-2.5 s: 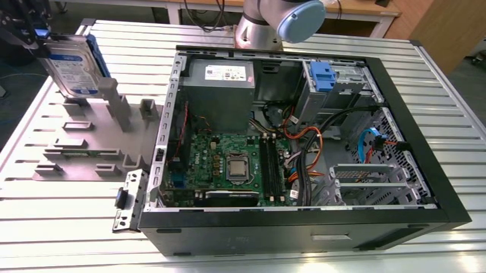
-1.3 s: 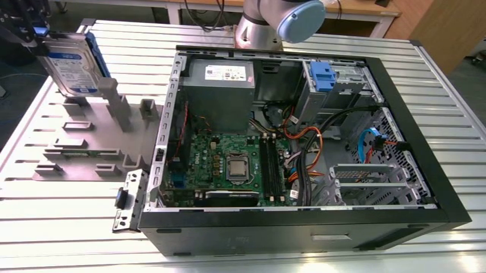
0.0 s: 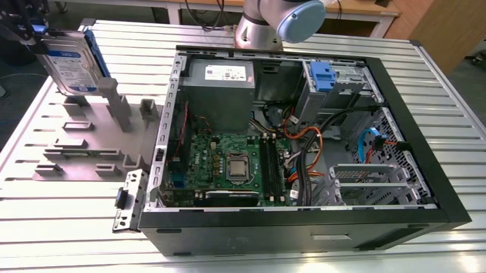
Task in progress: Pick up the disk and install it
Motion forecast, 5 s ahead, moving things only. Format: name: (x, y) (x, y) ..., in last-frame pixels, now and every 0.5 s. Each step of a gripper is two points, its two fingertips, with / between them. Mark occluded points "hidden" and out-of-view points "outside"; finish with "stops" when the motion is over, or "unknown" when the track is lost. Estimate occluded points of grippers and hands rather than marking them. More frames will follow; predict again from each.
hard disk in blue caddy: (74, 62) (74, 62) (73, 61) (72, 59) (72, 57) (71, 56) (71, 56) stops
gripper: (50, 44)/(43, 53) (49, 44)/(43, 53) (49, 44)/(43, 53) (48, 42)/(42, 51) (46, 39)/(39, 48) (45, 37)/(38, 46) stops

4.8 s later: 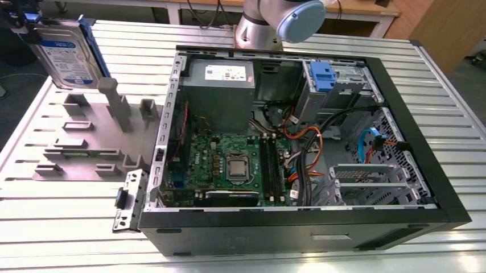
hard disk in blue caddy: (69, 53) (69, 53) (68, 52) (68, 51) (68, 50) (67, 49) (67, 48) (66, 47) (65, 46) stops
gripper: (44, 34)/(37, 43) (43, 34)/(36, 43) (43, 33)/(35, 41) (42, 31)/(34, 40) (41, 31)/(34, 40) (41, 29)/(33, 38) (40, 29)/(33, 38) (40, 28)/(32, 37) (39, 26)/(31, 35) stops

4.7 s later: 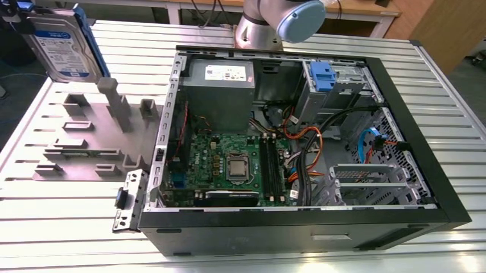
gripper: (38, 24)/(30, 33) (37, 23)/(29, 32) (36, 22)/(28, 31) (35, 21)/(28, 30) (35, 20)/(27, 29) (34, 19)/(26, 28) (34, 18)/(26, 27) stops

